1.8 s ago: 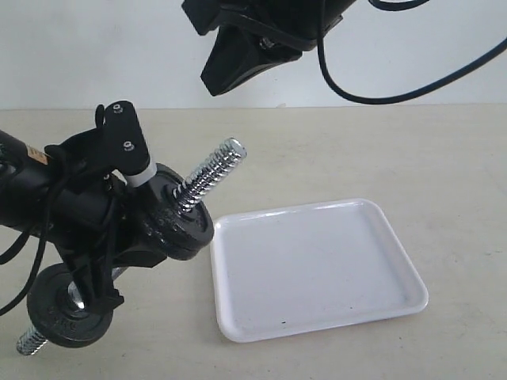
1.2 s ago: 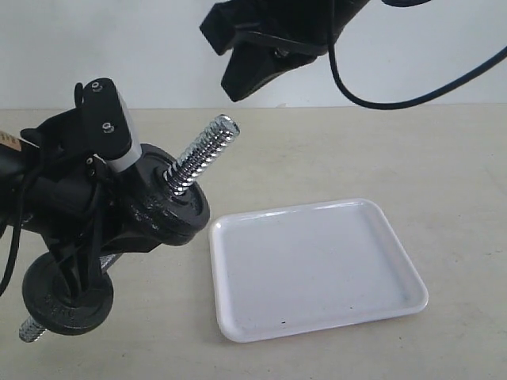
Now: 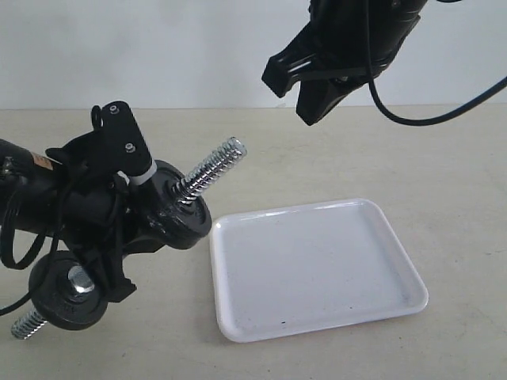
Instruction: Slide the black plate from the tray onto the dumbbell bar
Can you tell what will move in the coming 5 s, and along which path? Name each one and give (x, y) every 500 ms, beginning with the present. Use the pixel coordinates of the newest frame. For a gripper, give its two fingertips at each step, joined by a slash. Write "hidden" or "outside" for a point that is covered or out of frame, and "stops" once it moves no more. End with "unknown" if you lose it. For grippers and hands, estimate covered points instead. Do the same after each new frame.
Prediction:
black weight plate: (180, 199) (155, 189) (161, 214) (162, 214) (165, 213) (165, 212) (165, 212) (152, 205) (134, 198) stops
chrome dumbbell bar with plates: (124, 243) (102, 236) (101, 255) (102, 256) (104, 257) (105, 257) (105, 258) (101, 258) (92, 255) (85, 248) (83, 244)
robot's left gripper: (155, 219)/(162, 239) (129, 205)/(138, 222) (134, 230)/(143, 245) (135, 234)/(144, 249) (138, 232)/(148, 245) (138, 233)/(149, 245) (138, 234)/(151, 245) (135, 231)/(151, 236) (110, 227)/(127, 228) (101, 203)/(138, 220) (87, 220)/(117, 242)
robot's right gripper: (306, 114)/(307, 114) (302, 115)/(303, 115) (301, 147)/(302, 147) (306, 185)/(306, 185) (309, 203)/(309, 203) (289, 204)/(289, 204) (284, 207)/(284, 207) (285, 209)/(285, 209) (285, 210)/(285, 210) (285, 210)/(285, 210) (300, 252)/(300, 252)

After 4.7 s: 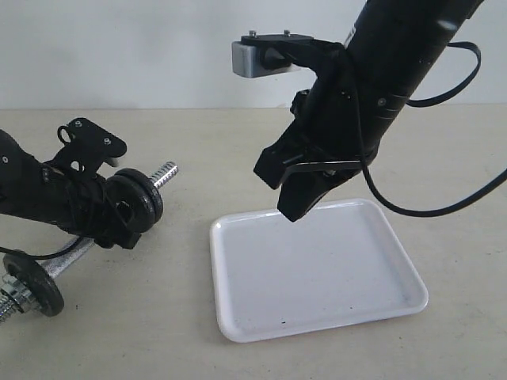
black weight plate: (137, 198) (138, 199) (130, 196) (155, 203) (175, 206) (175, 202) (174, 200) (174, 200) (182, 200) (210, 199) (216, 199)
chrome dumbbell bar with plates: (83, 244) (83, 244) (87, 249) (127, 265) (158, 270) (166, 264) (166, 262) (166, 262) (174, 261) (204, 259) (212, 259)
white rectangular tray: (315, 268) (315, 268) (315, 268) (315, 268) (315, 268) (315, 268) (315, 268) (315, 268) (320, 270) (338, 276) (345, 277)
robot's left gripper: (104, 207)/(137, 229) (77, 237)/(104, 254) (84, 270)/(104, 274) (124, 286)/(143, 285) (172, 299)/(190, 294) (178, 284)/(195, 275) (174, 283)/(201, 271) (170, 282)/(214, 264) (171, 216)/(213, 203) (151, 77)/(196, 64) (142, 59)/(186, 53)
robot's right gripper: (285, 210)/(285, 210) (307, 276)/(308, 276) (304, 272)/(304, 272) (299, 268)/(299, 267) (297, 267)/(298, 267) (297, 267)/(298, 267) (297, 269)/(298, 269) (297, 269)/(298, 269) (297, 269)/(297, 269) (297, 268)/(297, 268) (297, 243)/(297, 243)

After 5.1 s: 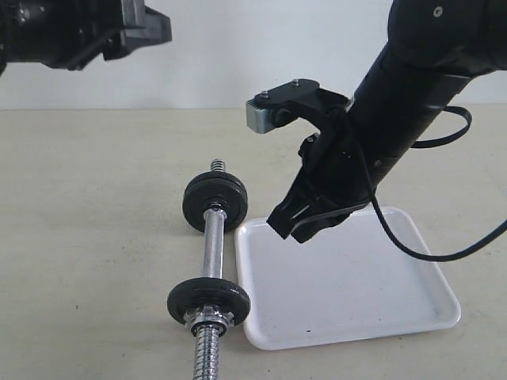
robot's left gripper: (129, 33)/(171, 29) outside stops
robot's right gripper: (294, 235)/(294, 235) (276, 175)/(277, 175) (360, 22)/(360, 22) outside outside outside outside outside outside outside outside

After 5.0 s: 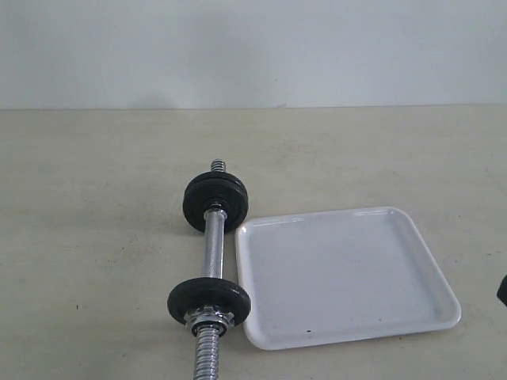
robot's right gripper: (505, 278)/(505, 278) (497, 297)/(497, 296) (497, 292)/(497, 292) (493, 299)/(493, 299) (492, 302)/(492, 302) (492, 303)/(492, 302) (491, 303)/(491, 303) (491, 303)/(491, 303) outside outside outside

